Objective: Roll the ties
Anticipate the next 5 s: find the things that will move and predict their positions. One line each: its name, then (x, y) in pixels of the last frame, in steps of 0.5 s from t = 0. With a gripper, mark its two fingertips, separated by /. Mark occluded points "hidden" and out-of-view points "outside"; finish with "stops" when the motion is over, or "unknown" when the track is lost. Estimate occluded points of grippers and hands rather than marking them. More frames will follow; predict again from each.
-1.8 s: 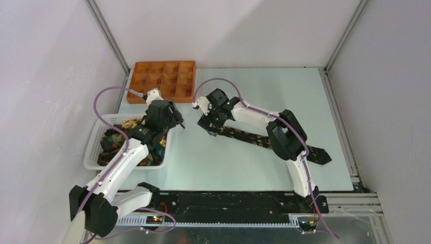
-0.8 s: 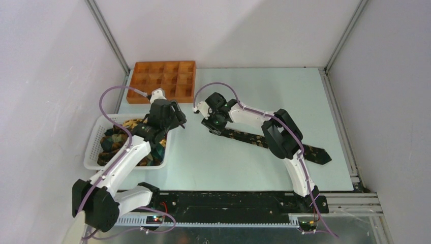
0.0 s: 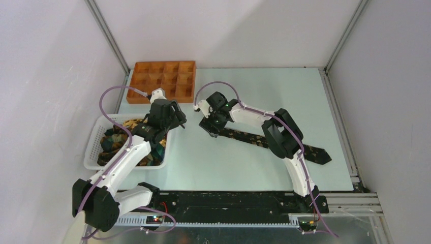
robot's left gripper: (172, 120)/(184, 115) (171, 120)/(183, 114) (178, 117)/(188, 112) (191, 120)/(200, 116) (195, 123)/(204, 119) (198, 122)/(207, 119) (203, 124)/(213, 121) (210, 125)/(220, 122) (213, 126)/(219, 124) stops
robot's right gripper: (212, 136)/(219, 124) (208, 133)/(217, 121) (220, 110)/(224, 109) (214, 122)/(214, 122) (215, 126)/(215, 126) (220, 127)/(220, 127) (222, 128)/(222, 128) stops

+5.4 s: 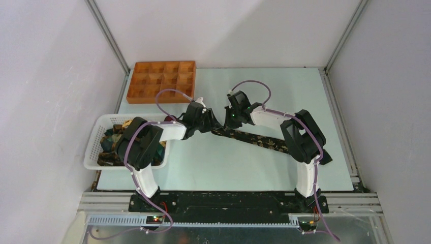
robot's left gripper: (215, 128)/(221, 126) (213, 129)/(219, 128) (216, 128)/(222, 128) (218, 126)/(224, 128) (220, 127)/(225, 130) (225, 128)/(230, 132) (227, 129)/(232, 133) (226, 128)/(230, 132) (226, 128)/(230, 132) (223, 127)/(227, 131) (222, 128)/(226, 133)
robot's right gripper: (224, 128)/(224, 128) (232, 120)/(232, 120) (251, 119)/(251, 119) (258, 119)/(258, 119) (267, 116)/(267, 116) (269, 117)/(269, 117) (270, 117)/(270, 117) (270, 127)/(270, 127) (273, 141)/(273, 141) stops

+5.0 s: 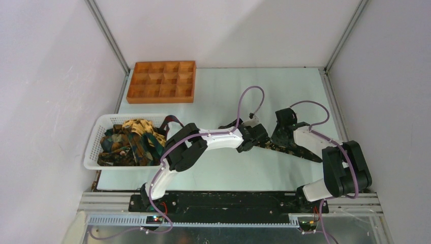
robot's left gripper: (222, 128)/(226, 132) (222, 130)/(228, 136) (225, 131)/(231, 137) (227, 132)/(234, 138) (228, 132)/(237, 138) (230, 131)/(240, 137) (229, 129)/(240, 134) (220, 115)/(232, 119) (186, 117)/(199, 115) (177, 118)/(189, 114) (177, 118)/(189, 114)
robot's right gripper: (274, 142)/(274, 142) (273, 142)/(273, 142) (273, 142)/(273, 142) (273, 142)/(273, 142) (273, 142)/(273, 142) (273, 142)/(273, 142) (273, 141)/(273, 141) (267, 132)/(271, 133) (227, 130)/(240, 121) (218, 131)/(226, 117) (220, 140)/(227, 126)

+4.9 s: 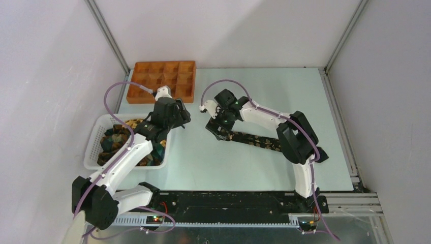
robot's right gripper: (219, 139)/(226, 124) (224, 142)/(230, 128) (226, 141)/(231, 131) (228, 139)/(230, 133) (223, 141)/(229, 130) (222, 136)/(224, 131) (221, 137)/(224, 131) (219, 139)/(225, 128) (224, 140)/(231, 130) (226, 139)/(231, 132) (227, 138)/(229, 134)

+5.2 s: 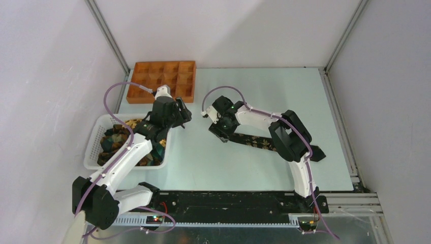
robot's left gripper: (178, 117)/(190, 113) (176, 117)/(191, 111) (182, 115)/(196, 110) (186, 115)/(200, 110) (191, 118)/(205, 113) (206, 125)/(219, 121) (208, 127)/(220, 123) (208, 128)/(221, 125) (209, 131)/(221, 128) (213, 133)/(224, 130) (217, 133)/(225, 131)
robot's right gripper: (224, 141)/(230, 132) (220, 134)/(232, 123) (224, 125)/(225, 125) (228, 129)/(228, 129) (228, 134)/(229, 134) (232, 140)/(232, 140) (232, 134)/(233, 134) (227, 130)/(232, 131) (227, 132)/(230, 133) stops

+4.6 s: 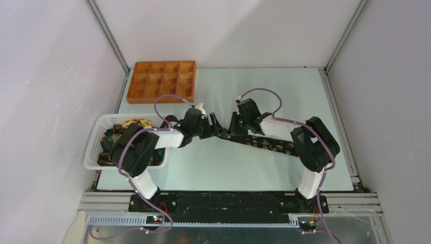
robot's right gripper: (228, 133)/(230, 134) (229, 134)/(230, 134) (228, 133)/(232, 134) (240, 124)/(247, 125) (248, 130)/(255, 131) (251, 128)/(257, 129) (252, 127)/(259, 128) (256, 127)/(263, 129) (256, 128)/(264, 130) (256, 129)/(263, 131) (260, 139)/(260, 139)

